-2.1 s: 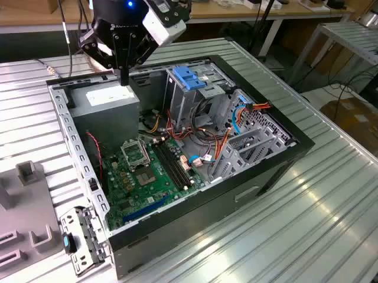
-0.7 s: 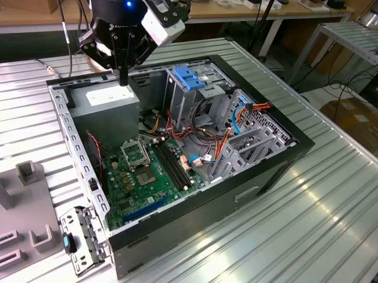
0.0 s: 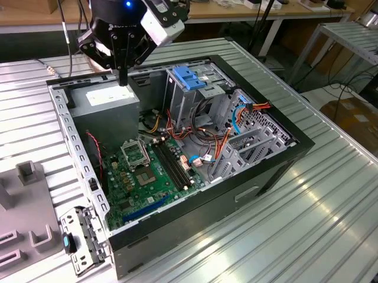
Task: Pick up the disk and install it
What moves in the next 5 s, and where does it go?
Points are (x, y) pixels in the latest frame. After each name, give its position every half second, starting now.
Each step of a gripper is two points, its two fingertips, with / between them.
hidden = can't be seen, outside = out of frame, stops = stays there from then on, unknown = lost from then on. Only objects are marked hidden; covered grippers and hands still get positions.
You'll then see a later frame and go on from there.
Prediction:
gripper: (124, 85)/(124, 85) (124, 85)/(124, 85) (124, 85)/(123, 85) (118, 87)/(117, 87) (116, 87)/(116, 87) (116, 87)/(115, 87) (114, 87)/(114, 87) (111, 88)/(111, 88) (109, 88)/(109, 88) (107, 89)/(107, 89) (106, 89)/(105, 89)

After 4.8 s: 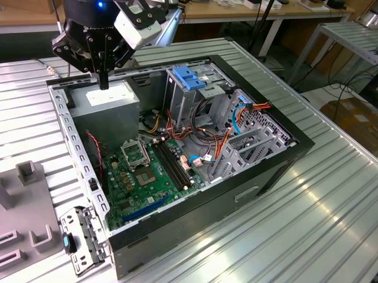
gripper: (106, 89)/(106, 89) (105, 89)/(104, 89) (103, 90)/(102, 90) (101, 90)/(100, 90) (99, 91)/(99, 91) (97, 91)/(97, 91) (90, 93)/(90, 93) (83, 94)/(82, 94) (77, 95)/(77, 95) (71, 96)/(71, 96) (66, 97)/(66, 97)

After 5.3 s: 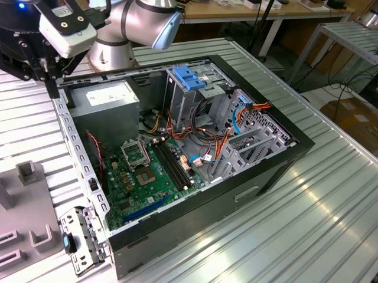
gripper: (58, 98)/(58, 98) (45, 101)/(45, 101) (33, 103)/(32, 103) (14, 106)/(14, 106) outside outside outside outside outside outside outside

